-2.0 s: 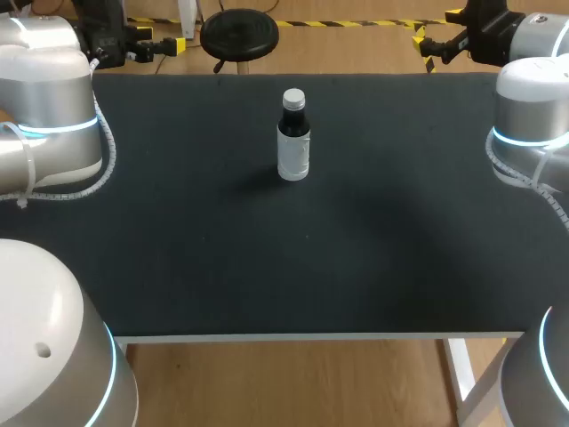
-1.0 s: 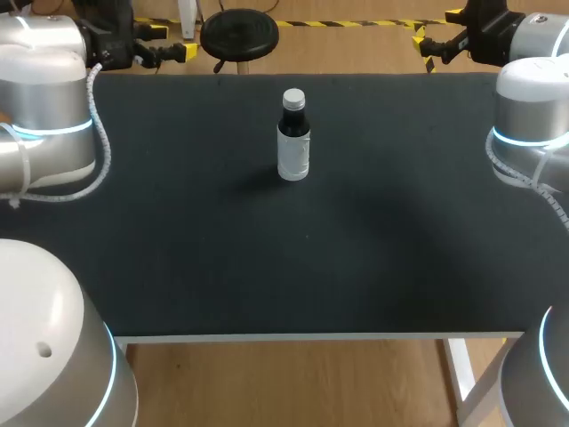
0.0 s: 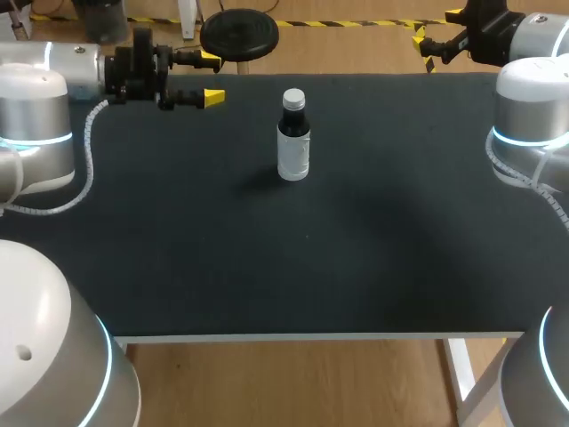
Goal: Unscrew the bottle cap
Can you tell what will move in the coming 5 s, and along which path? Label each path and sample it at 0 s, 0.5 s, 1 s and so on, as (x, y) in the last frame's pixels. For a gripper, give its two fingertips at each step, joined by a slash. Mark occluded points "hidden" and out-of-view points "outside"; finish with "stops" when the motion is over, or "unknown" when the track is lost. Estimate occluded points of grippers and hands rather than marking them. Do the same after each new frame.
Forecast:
robot's left gripper: (221, 62)/(224, 91) (233, 81)/(234, 109) (251, 92)/(250, 121) (264, 97)/(261, 124) (279, 99)/(275, 127) (291, 101)/(285, 128) (299, 99)/(292, 127) (305, 101)/(297, 128) (305, 101)/(298, 127) (303, 106)/(300, 118) (302, 105)/(298, 117)

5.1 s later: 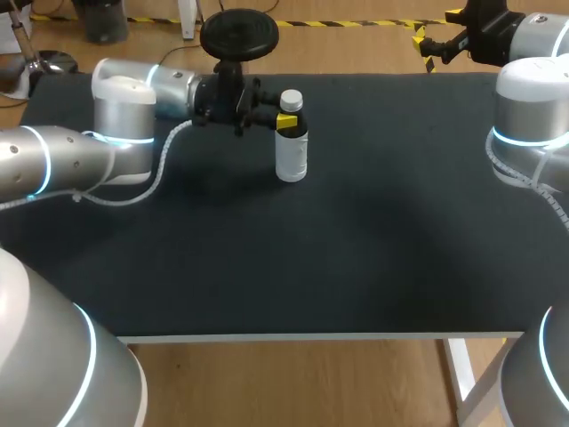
robot's right gripper: (412, 39)/(442, 17) (412, 39)/(442, 17) (412, 39)/(442, 17) (412, 39)/(442, 17) (405, 41)/(432, 18) (392, 53)/(405, 28) (374, 72)/(381, 45) (346, 96)/(352, 69) (333, 107)/(340, 79) (333, 107)/(340, 79) (316, 121)/(322, 92)

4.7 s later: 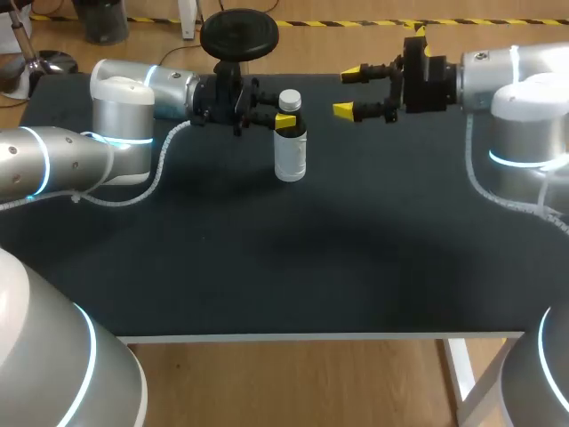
robot's right gripper: (331, 109)/(337, 81) (306, 120)/(314, 92) (290, 121)/(299, 94) (283, 118)/(292, 91) (277, 114)/(287, 87) (274, 115)/(288, 88) (269, 107)/(288, 83) (266, 104)/(288, 80) (267, 109)/(291, 86) (263, 116)/(288, 93) (263, 116)/(289, 94)

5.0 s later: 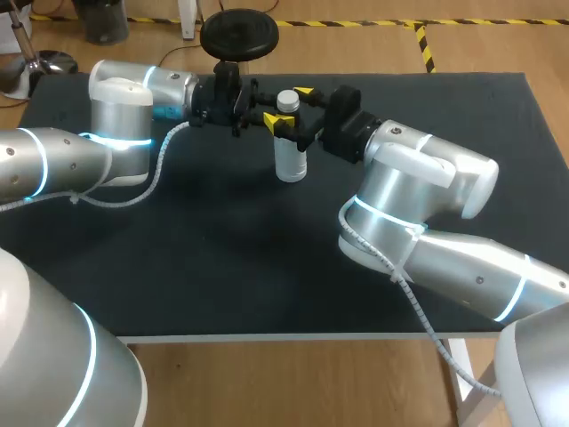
robot's right gripper: (263, 116)/(289, 94) (275, 105)/(287, 96) (280, 101)/(290, 91) (284, 103)/(291, 93) (287, 108)/(288, 96) (285, 108)/(280, 98) (289, 109)/(280, 100) (292, 105)/(280, 98) stops

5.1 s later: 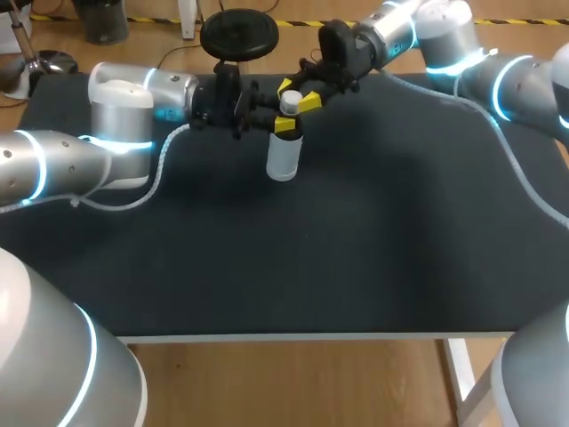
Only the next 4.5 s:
white bottle cap: (292, 101) (292, 99) (292, 99) (292, 99) (292, 99) (292, 97) (293, 95) (309, 84) (340, 100) (375, 122)
robot's right gripper: (296, 108)/(279, 100) (301, 111)/(273, 98) (297, 113)/(272, 94) (302, 113)/(276, 92) (300, 112)/(274, 89) (290, 106)/(277, 95) (291, 103)/(279, 92) (301, 91)/(290, 80) (349, 101)/(341, 92) (370, 128)/(362, 122)

